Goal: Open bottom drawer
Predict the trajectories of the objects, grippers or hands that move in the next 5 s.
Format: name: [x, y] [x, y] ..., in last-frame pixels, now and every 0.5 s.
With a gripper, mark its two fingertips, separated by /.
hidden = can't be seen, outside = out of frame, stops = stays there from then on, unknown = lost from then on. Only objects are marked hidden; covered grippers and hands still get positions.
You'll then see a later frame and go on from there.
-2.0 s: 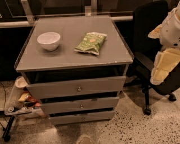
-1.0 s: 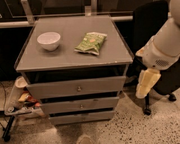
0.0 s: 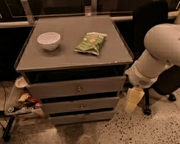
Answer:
white robot gripper with yellow fingers: [129, 111]/[125, 73] [116, 122]/[116, 87] [103, 132]/[106, 101] [100, 133]/[104, 104] [97, 134]/[102, 108] [94, 135]/[100, 111] [92, 136]/[98, 113] [92, 135]/[99, 114] [93, 132]/[101, 114] stops

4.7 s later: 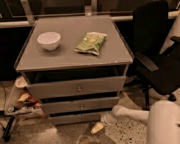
white robot gripper with yellow fingers: [92, 133]/[100, 114] [92, 131]/[100, 113] [92, 129]/[100, 113] [92, 129]/[100, 112] [92, 129]/[101, 112] [92, 129]/[100, 112] [91, 128]/[100, 112] [91, 127]/[100, 111] stops

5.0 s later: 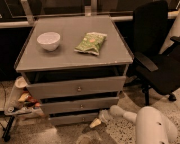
gray wooden drawer with knob: [82, 117] [82, 118] [82, 119] [82, 120] [82, 121] [82, 123] [82, 125] [82, 126] [82, 127] stops
white robot gripper with yellow fingers: [91, 127]/[99, 112] [92, 128]/[101, 113] [93, 129]/[101, 113] [93, 130]/[101, 114] [94, 133]/[102, 117] [95, 135]/[102, 120] [96, 139]/[103, 124] [97, 143]/[104, 127] [98, 143]/[104, 128] stops

